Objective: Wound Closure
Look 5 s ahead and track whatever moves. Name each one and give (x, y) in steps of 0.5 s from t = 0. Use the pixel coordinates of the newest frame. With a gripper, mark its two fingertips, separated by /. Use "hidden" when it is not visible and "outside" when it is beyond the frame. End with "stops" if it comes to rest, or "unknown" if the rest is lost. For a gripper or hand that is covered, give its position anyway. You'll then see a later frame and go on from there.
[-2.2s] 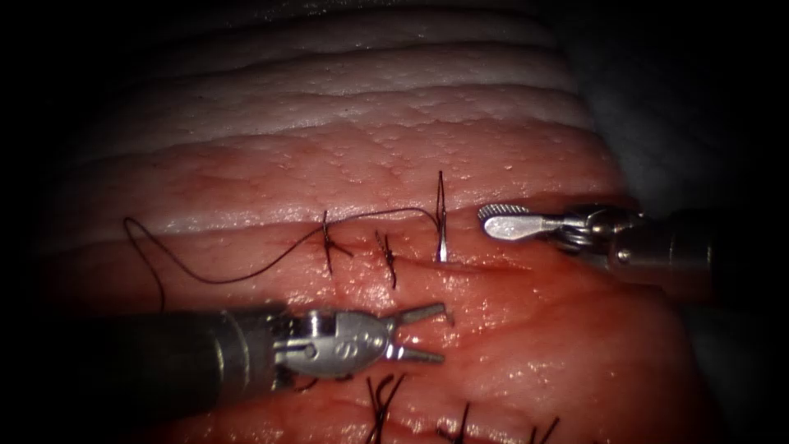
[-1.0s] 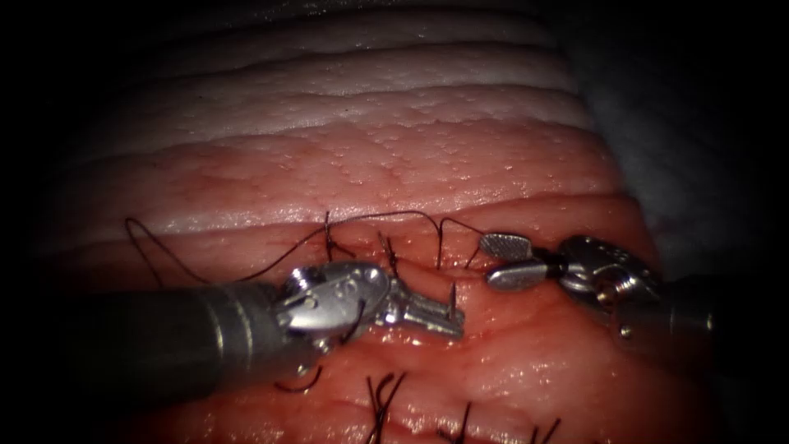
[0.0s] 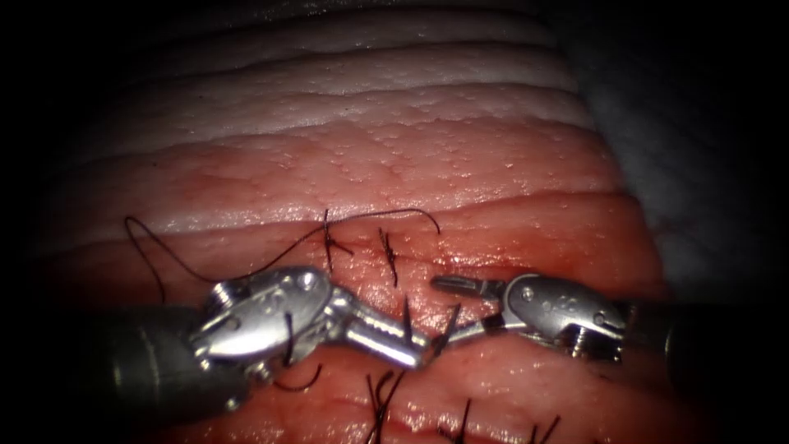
curved metal suture needle: (427, 338) (402, 311) (379, 310) (357, 341) (322, 352) (271, 340) (220, 328) (215, 314) (218, 299) (175, 290) (134, 263)
long black suture thread: (280, 258) (288, 256) (289, 254) (282, 253) (281, 250) (285, 247) (289, 245) (297, 261) (305, 280) (291, 270) (275, 249)
left gripper: (427, 347)/(418, 365) (394, 351)/(391, 379) (366, 372)/(367, 400) (344, 411)/(345, 429) (308, 426)/(308, 442) (254, 414)/(255, 437) (200, 401)/(202, 432) (197, 381)/(200, 413) (202, 360)/(207, 391) (157, 350)/(161, 381) (116, 317)/(121, 346)
right gripper: (433, 282)/(432, 344) (430, 282)/(428, 338) (432, 296)/(430, 338) (439, 326)/(437, 347) (445, 326)/(442, 346) (449, 293)/(443, 336) (453, 260)/(445, 325) (427, 324)/(421, 367) (397, 404)/(394, 418) (398, 359)/(392, 414) (447, 279)/(441, 333)

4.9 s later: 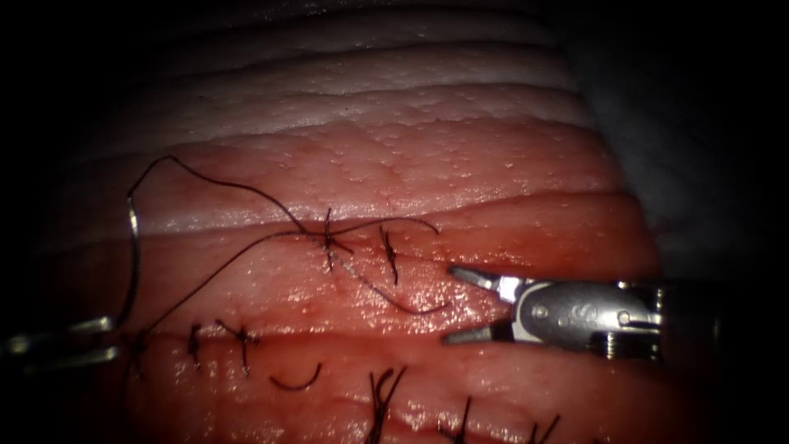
curved metal suture needle: (131, 268) (142, 250) (134, 203) (116, 186) (99, 169) (126, 165) (120, 160) (93, 148) (91, 141) (94, 141) (100, 145)
long black suture thread: (274, 250) (277, 244) (286, 302) (291, 271) (296, 241) (302, 269) (286, 311) (280, 301) (276, 295) (269, 300) (261, 307)
left gripper: (112, 323)/(117, 353) (126, 300)/(131, 329) (121, 238)/(126, 261) (102, 218)/(108, 241) (84, 199)/(91, 221) (115, 196)/(121, 216) (108, 189)/(115, 206) (80, 173)/(86, 190) (81, 164)/(86, 181) (84, 166)/(90, 183) (90, 168)/(95, 186)
right gripper: (449, 269)/(441, 339) (441, 306)/(440, 317) (369, 434)/(367, 442) (403, 360)/(401, 371) (438, 285)/(435, 297) (411, 382)/(408, 395) outside (371, 376)/(366, 426) (429, 291)/(424, 349) (425, 328)/(423, 339) outside

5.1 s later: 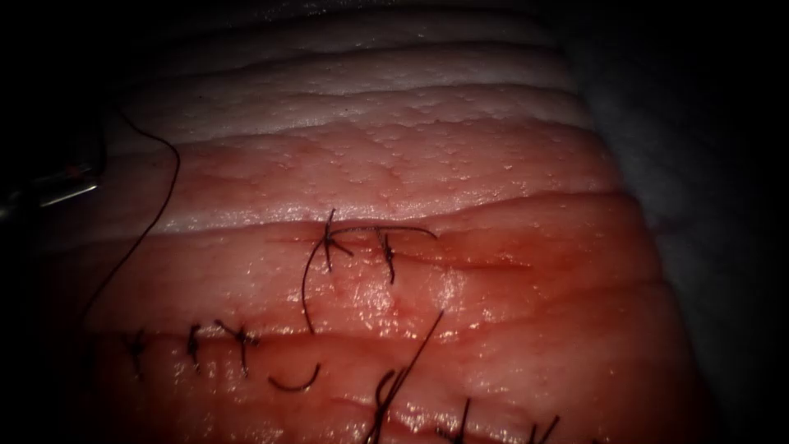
curved metal suture needle: (101, 146) (101, 147) (101, 146) (104, 144) (108, 142) (141, 134) (165, 136) (166, 138) (166, 138) (216, 126) (298, 113)
long black suture thread: (259, 308) (253, 308) (247, 302) (244, 311) (241, 319) (245, 313) (249, 308) (249, 308) (249, 308) (257, 301) (258, 292)
left gripper: (91, 169)/(96, 186) (91, 169)/(96, 186) (91, 169)/(96, 186) (95, 169)/(100, 187) (98, 169)/(104, 187) (136, 162)/(142, 178) (163, 164)/(168, 182) (164, 166)/(168, 183) (165, 166)/(169, 185) (219, 146)/(224, 162) (310, 125)/(314, 140)
right gripper: outside (432, 295)/(433, 368) (440, 285)/(438, 297) (409, 343)/(407, 364) (377, 402)/(376, 431) (457, 294)/(445, 353) (476, 183)/(451, 238) (449, 178)/(440, 202) (441, 150)/(439, 161) (456, 117)/(442, 157) (545, 106)/(530, 156)

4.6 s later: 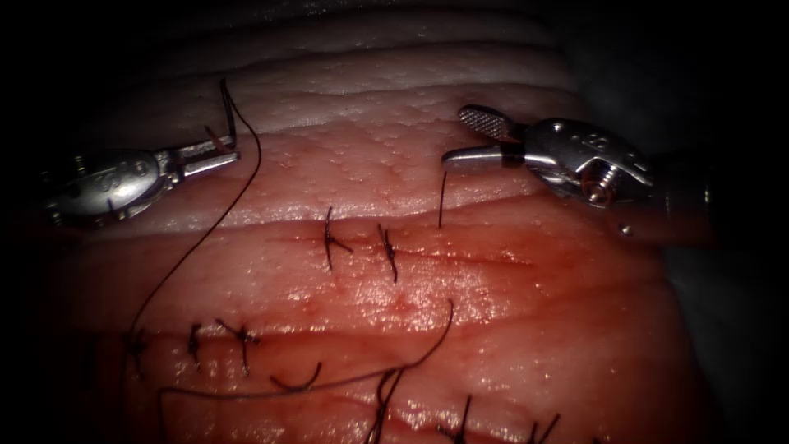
curved metal suture needle: (228, 123) (316, 111) (341, 149) stops
long black suture thread: (259, 300) (258, 290) (256, 277) (256, 277) (256, 277) (256, 268) (255, 243) (293, 215) (326, 196) (332, 202) (328, 212)
left gripper: (233, 141)/(238, 157) (329, 121)/(333, 136) (270, 107)/(288, 218) (230, 197)/(233, 305) (190, 287)/(177, 392) (178, 320)/(161, 402) (207, 268)/(204, 296) (300, 196)/(301, 211) (370, 195)/(370, 208) (404, 258)/(405, 272) (415, 279)/(416, 294)
right gripper: (460, 111)/(443, 158) (566, 105)/(552, 155) (540, 150)/(529, 203) (531, 168)/(519, 222) (522, 187)/(510, 240) (509, 197)/(498, 253) (492, 195)/(484, 259) (408, 217)/(406, 240) (370, 191)/(365, 223) (374, 149)/(362, 213) (397, 155)/(385, 222)

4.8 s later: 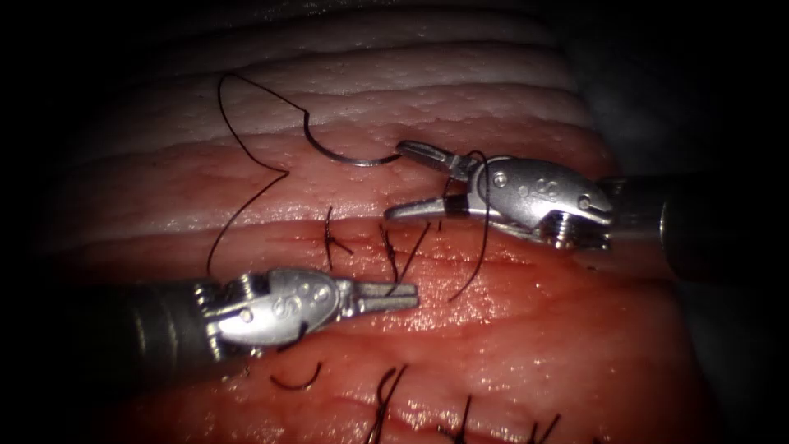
long black suture thread: (328, 213) (329, 209) (330, 204) (330, 200) (335, 205) (339, 201) (340, 196) (334, 191) (348, 154) (346, 139) (347, 128)
left gripper: (417, 289)/(418, 303) (411, 265)/(412, 279) (406, 242)/(406, 254) (401, 218)/(401, 229) (423, 281)/(424, 294) (450, 261)/(451, 274) (443, 237)/(444, 250) (425, 222)/(425, 233) (420, 95)/(422, 106) (430, 54)/(431, 65) (433, 15)/(434, 22)
right gripper: (398, 146)/(385, 215) (396, 168)/(386, 232) (394, 191)/(387, 250) (392, 213)/(388, 268) (438, 207)/(424, 239) (459, 187)/(427, 228) (448, 164)/(415, 197) (423, 192)/(415, 202) (435, 268)/(427, 277) (445, 268)/(436, 277) (438, 288)/(429, 297)

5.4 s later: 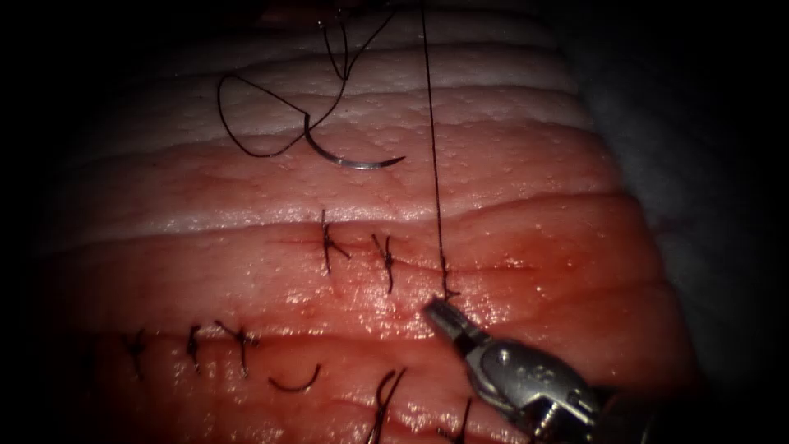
long black suture thread: (348, 125) (350, 118) (351, 120) (351, 128) (348, 155) (346, 183) (344, 205) (344, 205) (346, 207) (349, 210) (346, 213)
left gripper: (432, 0)/(433, 0) outside outside outside outside outside (389, 230)/(389, 242) (410, 238)/(411, 249) (425, 222)/(424, 233) (427, 221)/(425, 232) (418, 220)/(418, 232)
right gripper: (433, 300)/(424, 310) (433, 296)/(424, 307) (424, 301)/(417, 313) (419, 298)/(413, 310) (422, 261)/(417, 273) (426, 224)/(421, 236) (428, 192)/(424, 204) (426, 184)/(425, 196) (423, 203)/(425, 215) (422, 253)/(429, 264) (407, 269)/(460, 321)

